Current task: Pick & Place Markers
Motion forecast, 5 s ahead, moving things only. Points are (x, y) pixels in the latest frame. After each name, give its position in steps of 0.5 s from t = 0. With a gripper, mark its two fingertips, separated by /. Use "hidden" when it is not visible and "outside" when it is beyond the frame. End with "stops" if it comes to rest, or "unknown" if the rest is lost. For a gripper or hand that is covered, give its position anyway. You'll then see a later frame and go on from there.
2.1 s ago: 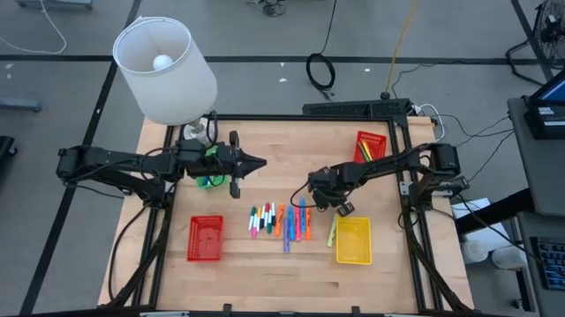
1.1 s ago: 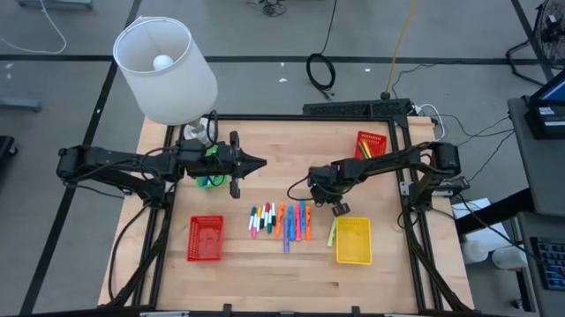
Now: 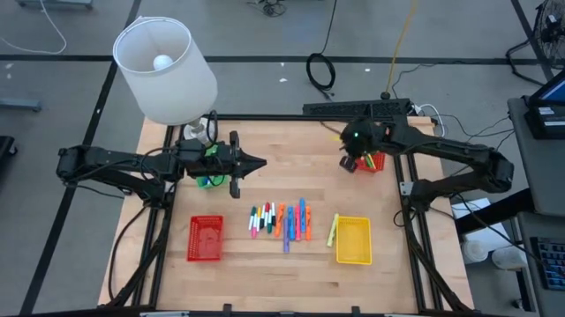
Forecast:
yellow pencil: (349, 143) (369, 146) (369, 150) stops
yellow basket: (353, 240) (353, 240) (353, 240) (353, 240) (353, 240) (353, 240) (353, 240) (353, 240) (357, 241) (364, 242) (367, 242)
robot's right gripper: (345, 147)/(346, 146) (361, 138)/(362, 138) (369, 148)/(370, 148) (367, 148)/(368, 148) (368, 150)/(372, 148) (347, 142)/(352, 139) (320, 187)/(319, 179) (320, 231)/(317, 222) (330, 236)/(323, 225) (338, 236)/(331, 226) (332, 232)/(326, 222)

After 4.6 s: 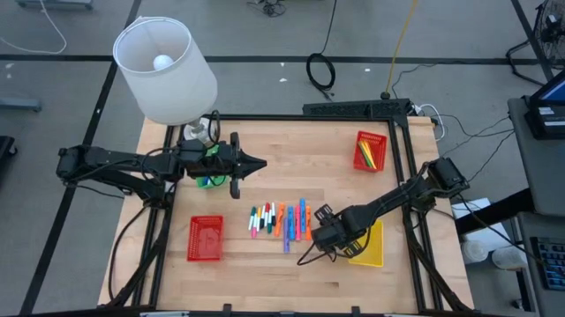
robot's left gripper: (267, 162)/(267, 164) (267, 162)/(267, 164) (267, 162)/(267, 164) (267, 162)/(267, 164) (267, 160)/(267, 162) (280, 167)/(280, 169) (282, 173)/(282, 176) (293, 181)/(292, 192) (308, 187)/(306, 205) (315, 187)/(313, 203) (315, 192)/(313, 206)
robot's right gripper: (336, 236)/(328, 226) (332, 231)/(325, 222) (329, 227)/(327, 225) (317, 214)/(316, 212) (307, 202)/(307, 199) (305, 194)/(305, 191) (305, 190)/(305, 187) (302, 195)/(302, 192) stops

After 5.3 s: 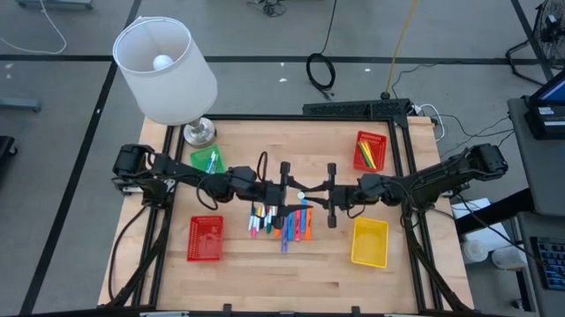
pale yellow highlighter: (301, 195) (302, 197) (300, 197) (298, 196) (273, 209) (232, 232) (209, 244) (210, 241) (210, 240) hidden (209, 240)
robot's left gripper: (315, 193)/(313, 208) (315, 193)/(313, 207) (315, 193)/(313, 207) (314, 196)/(314, 200) (281, 190)/(282, 194) (233, 207)/(236, 209) (212, 229)/(215, 229) (206, 225)/(210, 225) (200, 224)/(213, 228) (223, 205)/(232, 212) (272, 194)/(276, 210)
robot's right gripper: (301, 195)/(301, 192) (302, 197)/(302, 194) (302, 199)/(302, 196) (302, 199)/(302, 195) (306, 189)/(310, 175) (326, 169)/(333, 157) (334, 166)/(340, 154) (333, 165)/(340, 153) (333, 166)/(340, 154) (333, 166)/(340, 154) (318, 186)/(322, 173)

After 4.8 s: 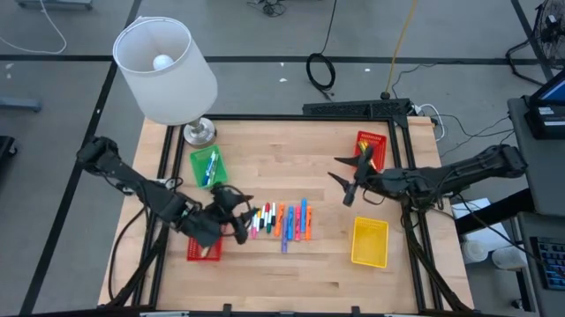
orange highlighter: (308, 223) (308, 223) (308, 223) (308, 223) (308, 222) (309, 222) hidden hidden (301, 189) (301, 192) (301, 196)
robot's left gripper: (254, 196)/(261, 208) (283, 188)/(283, 201) (282, 183)/(279, 196) (282, 182)/(279, 196) (282, 183)/(279, 196) (282, 183)/(279, 196) (282, 183)/(279, 196) (282, 184)/(279, 196) (281, 187)/(279, 199) (287, 183)/(286, 196) (292, 185)/(292, 199)
robot's right gripper: (328, 172)/(334, 159) (310, 212)/(308, 199) (315, 225)/(308, 216) (313, 228)/(305, 219) (320, 228)/(313, 219) (330, 231)/(324, 222) (334, 229)/(332, 226) (323, 220)/(322, 217) (302, 199)/(302, 196) (299, 191)/(300, 188) (300, 199)/(300, 196)

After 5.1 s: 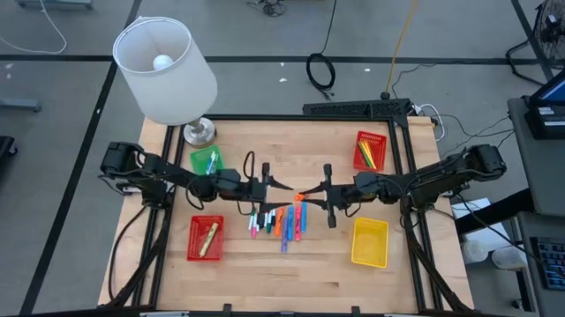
orange highlighter: (301, 197) (301, 198) (300, 199) (300, 199) (298, 198) (263, 207) (229, 216) (215, 223) (216, 229) (216, 235) (217, 237)
robot's left gripper: (294, 190)/(292, 204) (309, 191)/(309, 204) (314, 191)/(313, 205) (314, 198)/(313, 202) (309, 197)/(309, 201) (270, 206)/(270, 210) (232, 220)/(233, 223) (202, 246)/(206, 247) (199, 245)/(205, 246) (197, 243)/(208, 247) (226, 238)/(235, 245)
robot's right gripper: (300, 199)/(299, 196) (300, 199)/(300, 196) (300, 204)/(300, 201) (300, 205)/(300, 199) (306, 196)/(307, 185) (328, 174)/(333, 160) (339, 175)/(343, 162) (339, 175)/(343, 162) (339, 175)/(343, 162) (339, 175)/(343, 162) (324, 191)/(326, 177)

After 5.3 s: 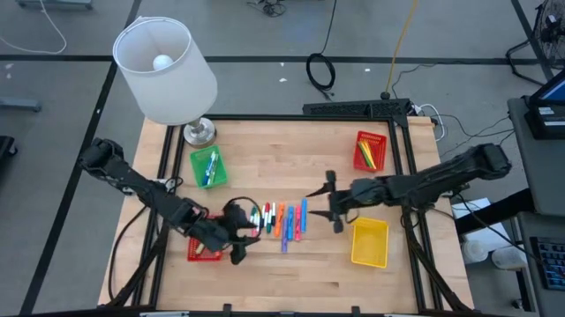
blue highlighter: (304, 216) (304, 216) hidden hidden hidden hidden (304, 206) (309, 202) (314, 197) stops
robot's left gripper: (259, 226)/(261, 239) (282, 196)/(282, 210) (286, 189)/(282, 202) (285, 187)/(280, 200) (285, 188)/(279, 200) (284, 188)/(279, 200) (284, 190)/(279, 203) (289, 180)/(287, 193) (303, 189)/(301, 202) (307, 190)/(304, 205) (307, 191)/(305, 206)
robot's right gripper: (308, 210)/(306, 196) (304, 221)/(301, 210) (309, 222)/(302, 213) (323, 230)/(316, 220) (326, 232)/(322, 226) (317, 229)/(316, 227) (307, 209)/(306, 206) (312, 183)/(313, 180) (313, 196)/(313, 193) (312, 197)/(312, 194) (309, 198)/(309, 195)

